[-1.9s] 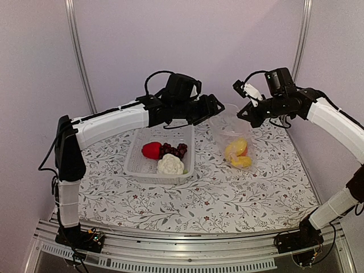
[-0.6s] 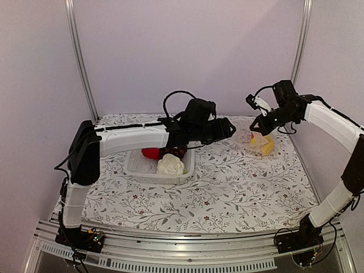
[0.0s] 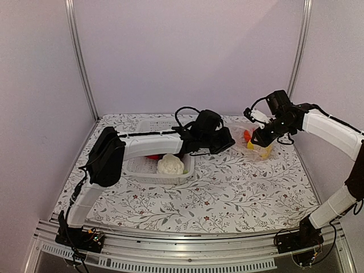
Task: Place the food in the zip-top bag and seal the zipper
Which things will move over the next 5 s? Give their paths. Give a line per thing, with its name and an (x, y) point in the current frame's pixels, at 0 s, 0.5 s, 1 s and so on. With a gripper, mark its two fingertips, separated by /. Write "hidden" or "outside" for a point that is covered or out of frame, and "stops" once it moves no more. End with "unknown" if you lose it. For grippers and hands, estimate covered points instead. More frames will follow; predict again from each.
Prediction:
clear zip-top bag: (251, 140) (252, 136) (249, 135) (250, 130) (259, 120) (266, 112) (255, 122) (249, 126) stops
orange fruit: (249, 135) (251, 133) (246, 133) (244, 132) (249, 130) (255, 129) (244, 134) (240, 136) stops
yellow lemon: (253, 144) (256, 144) (253, 143) (252, 142) (259, 138) (267, 135) (254, 143) (249, 145) stops
oblong yellow toy food: (266, 151) (267, 148) (262, 150) (260, 149) (269, 142) (277, 137) (262, 148) (258, 151) stops
robot's left gripper: (233, 142)/(233, 142) (235, 140)/(235, 140) (237, 132)/(237, 132) (235, 134)/(243, 130) (205, 129)/(221, 132) (173, 139)/(194, 146) (163, 132)/(182, 138) (153, 144)/(173, 150) (147, 142)/(165, 147) (162, 138)/(173, 141) (147, 142)/(162, 152)
robot's right gripper: (252, 141)/(256, 138) (272, 123)/(273, 122) (261, 122)/(266, 118) (259, 110)/(259, 110) (274, 101)/(274, 101) (277, 87)/(277, 87) (266, 102)/(266, 102) (259, 104)/(259, 104) stops

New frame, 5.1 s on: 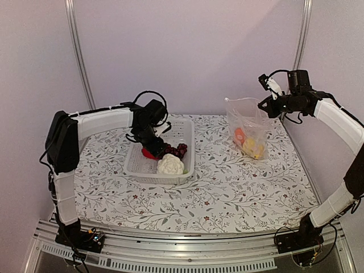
clear zip-top bag: (248, 126) (248, 126) (248, 126) (248, 126) (248, 126) (248, 126) (245, 129) (238, 134) (234, 140) stops
red bell pepper: (152, 150) (152, 150) (152, 150) (154, 146) (170, 131) (197, 117) (231, 105) (241, 96) (244, 97) (245, 106) (242, 117)
orange fruit: (239, 136) (239, 136) (239, 136) (239, 136) (239, 136) (239, 136) (234, 139) (222, 147) (214, 158) (218, 156) (221, 153)
yellow lemon: (249, 145) (249, 145) (249, 145) (249, 145) (249, 145) (249, 145) (245, 148) (234, 156) (229, 163) (232, 163) (233, 161)
oblong yellow toy food: (258, 151) (258, 151) (258, 151) (258, 151) (258, 151) (258, 151) (255, 154) (246, 161) (243, 166) stops
robot's left gripper: (147, 143)/(160, 155) (150, 138)/(157, 154) (151, 141)/(156, 157) (152, 141)/(155, 153) (150, 122)/(156, 135) (190, 115)/(201, 127) (231, 98)/(244, 110) (240, 88)/(254, 97) (237, 94)/(252, 103) (240, 100)/(254, 111) (236, 105)/(252, 116)
robot's right gripper: (259, 106)/(259, 106) (259, 106)/(259, 106) (258, 106)/(258, 106) (258, 106)/(258, 106) (258, 106)/(258, 106) (258, 106)/(258, 106) (256, 107)/(256, 107) (254, 102)/(254, 102) (249, 108)/(249, 108) stops

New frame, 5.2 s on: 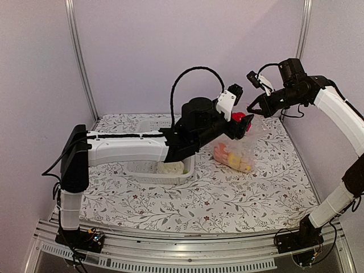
clear zip-top bag: (237, 139) (240, 135) (252, 127) (251, 130) (249, 133) (249, 135) stops
red bell pepper: (240, 122) (225, 150) (244, 137) (244, 139) (242, 143) (240, 145) stops
bunch of dark red grapes: hidden hidden hidden hidden (173, 151) (173, 151) (173, 151) (173, 150) (164, 142) stops
orange fruit: (221, 152) (224, 153) (244, 135) (245, 135) (243, 138) (241, 141) stops
yellow lemon: (234, 160) (239, 160) (255, 145) (256, 146) (253, 151) (251, 153) stops
oblong yellow toy food: (245, 166) (248, 162) (263, 149) (263, 151) (261, 155) (259, 158) stops
robot's left gripper: (234, 104)/(253, 117) (231, 100)/(251, 114) (206, 116)/(225, 127) (171, 131)/(186, 134) (154, 137)/(164, 137) (161, 149)/(170, 149) (164, 146)/(171, 146) (168, 145)/(168, 145) (162, 129)/(163, 129) (157, 133)/(164, 133) (150, 140)/(160, 139)
robot's right gripper: (248, 110)/(248, 110) (253, 108)/(253, 108) (262, 106)/(262, 106) (256, 120)/(256, 120) (258, 117)/(258, 117) stops

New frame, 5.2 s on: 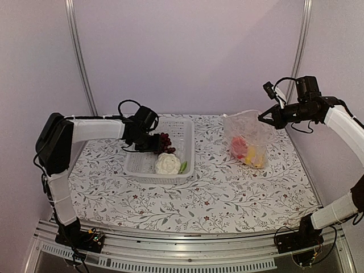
clear zip-top bag: (249, 137) (249, 137) (249, 137) (248, 137) (246, 136) (239, 137) (235, 140) (231, 143) stops
red bell pepper: (239, 146) (239, 146) (239, 146) (239, 146) (237, 146) (230, 151) (223, 154) (218, 156) stops
bunch of dark red grapes: (164, 144) (164, 144) (164, 142) (163, 124) (181, 111) (201, 100) (222, 104) (236, 109) (237, 116) (237, 122) (236, 125)
orange fruit: (240, 143) (240, 143) (240, 143) (240, 143) (239, 144) (233, 148) hidden hidden hidden hidden hidden
yellow lemon: (250, 155) (250, 155) (250, 155) (250, 155) (248, 157) (241, 161) (235, 164) (231, 167) stops
oblong yellow toy food: (258, 160) (258, 160) (258, 160) (258, 160) (256, 162) (251, 165) (245, 168) (240, 171) stops
robot's left gripper: (152, 149)/(162, 149) (158, 147)/(163, 147) (161, 139)/(161, 139) (161, 116)/(161, 116) (175, 101)/(175, 101) (196, 84)/(196, 84) (221, 78)/(221, 78) (233, 99)/(233, 99) (237, 113)/(237, 113) (239, 117)/(239, 117) (234, 122)/(234, 122)
robot's right gripper: (259, 118)/(259, 118) (260, 118)/(260, 118) (260, 118)/(260, 118) (260, 118)/(260, 118) (258, 116)/(258, 116) (249, 110)/(249, 110) (242, 114)/(242, 114) stops

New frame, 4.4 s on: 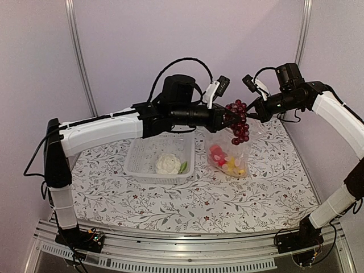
clear zip-top bag: (231, 143) (231, 143) (231, 143) (236, 141) (242, 142) (243, 144) (240, 138) (233, 125) (231, 121) (236, 127) (240, 130)
red bell pepper: (218, 155) (218, 155) (217, 155) (224, 156) (235, 158) (237, 158) (230, 151) (216, 138) (211, 136) (221, 144) (229, 145)
bunch of dark red grapes: (238, 121) (236, 124) (234, 127) (232, 136) (232, 147) (231, 150) (231, 146) (230, 135) (231, 133) (237, 138) (243, 138)
orange fruit: hidden hidden hidden hidden (242, 147) (241, 147) (233, 143) (218, 133) (209, 127) hidden (231, 140)
yellow lemon: (230, 165) (230, 164) (230, 164) (238, 162) (252, 159) (255, 158) (246, 155) (230, 149) (222, 152) (232, 158) (242, 157)
oblong yellow toy food: (239, 169) (239, 169) (239, 169) (247, 164) (260, 163) (262, 165) (253, 161) (238, 153) (232, 153) (241, 159) (251, 156)
robot's left gripper: (239, 119)/(239, 119) (236, 122)/(236, 122) (230, 115)/(230, 115) (237, 118)/(237, 118) (225, 112)/(236, 115) (206, 120)/(218, 121) (210, 135)/(218, 134) (222, 108)/(222, 108) (218, 95)/(218, 95) (221, 93)/(221, 93) (192, 105)/(209, 106)
robot's right gripper: (243, 114)/(243, 114) (242, 114)/(243, 114) (242, 116)/(243, 116) (244, 114)/(244, 114) (245, 114)/(245, 114) (244, 115)/(244, 115) (243, 119)/(243, 119) (246, 102)/(246, 102) (252, 102)/(252, 102) (254, 99)/(254, 99) (252, 105)/(252, 104)

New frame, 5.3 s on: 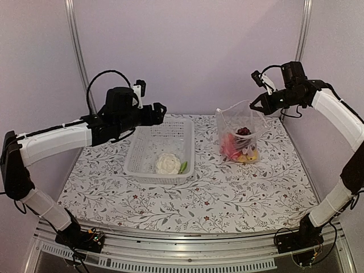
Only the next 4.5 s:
white cauliflower: (169, 164) (169, 164) (169, 164) (170, 164) (171, 165) (172, 164) (171, 161) (171, 143) (189, 118) (220, 108)
robot's left gripper: (147, 111)/(167, 110) (147, 138)/(165, 142) (150, 155)/(170, 160) (159, 162)/(178, 167) (162, 161)/(179, 166) (165, 162)/(177, 165) (162, 159)/(173, 162) (159, 142)/(171, 144) (178, 115)/(189, 120) (210, 105)/(219, 113)

